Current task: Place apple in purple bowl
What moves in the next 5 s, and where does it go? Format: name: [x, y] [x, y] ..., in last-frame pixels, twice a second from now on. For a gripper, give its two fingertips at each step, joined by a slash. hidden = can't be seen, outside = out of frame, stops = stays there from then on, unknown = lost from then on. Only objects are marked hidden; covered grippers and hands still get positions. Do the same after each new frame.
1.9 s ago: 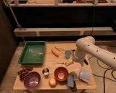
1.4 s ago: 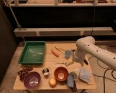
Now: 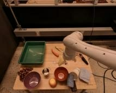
robot's right gripper: [73, 61]/[60, 65] [60, 61]/[50, 72] [59, 62]/[49, 74] [52, 62]/[49, 75] [50, 63]/[50, 76] [50, 67]/[51, 81] [49, 71]/[52, 86] [50, 74]/[53, 88] [50, 75]/[53, 89] stops

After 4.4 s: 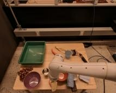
red-yellow apple: [53, 83] [53, 83] [53, 83] [53, 83] [53, 83] [53, 83] [53, 83] [53, 83] [53, 83] [53, 83] [52, 78]
robot's right gripper: [50, 75]/[54, 89] [50, 75]/[54, 89] [49, 74]/[53, 88] [48, 75]/[53, 88] [50, 76]/[55, 89] [50, 77]/[55, 90] [50, 77]/[55, 90] [50, 77]/[55, 90] [50, 79]/[55, 89] [51, 82]/[53, 85] [52, 80]/[52, 81]

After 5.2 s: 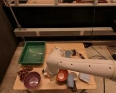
red-yellow apple: [51, 75] [50, 72] [46, 71] [42, 71] [35, 71] [32, 73] [30, 77] [30, 78] stops
robot's right gripper: [51, 76]/[51, 77] [50, 71]/[50, 72] [50, 71]/[51, 72] [42, 71]/[43, 72] [36, 71]/[36, 72] [32, 74]/[32, 74] [30, 77]/[32, 79] [29, 76]/[33, 82] [29, 76]/[33, 82] [29, 76]/[33, 82] [29, 77]/[32, 81]

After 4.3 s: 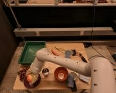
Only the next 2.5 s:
robot's right gripper: [29, 76]/[33, 82] [29, 76]/[33, 82] [31, 78]/[31, 79] [31, 78]/[31, 79] [29, 76]/[33, 82] [27, 73]/[35, 84]

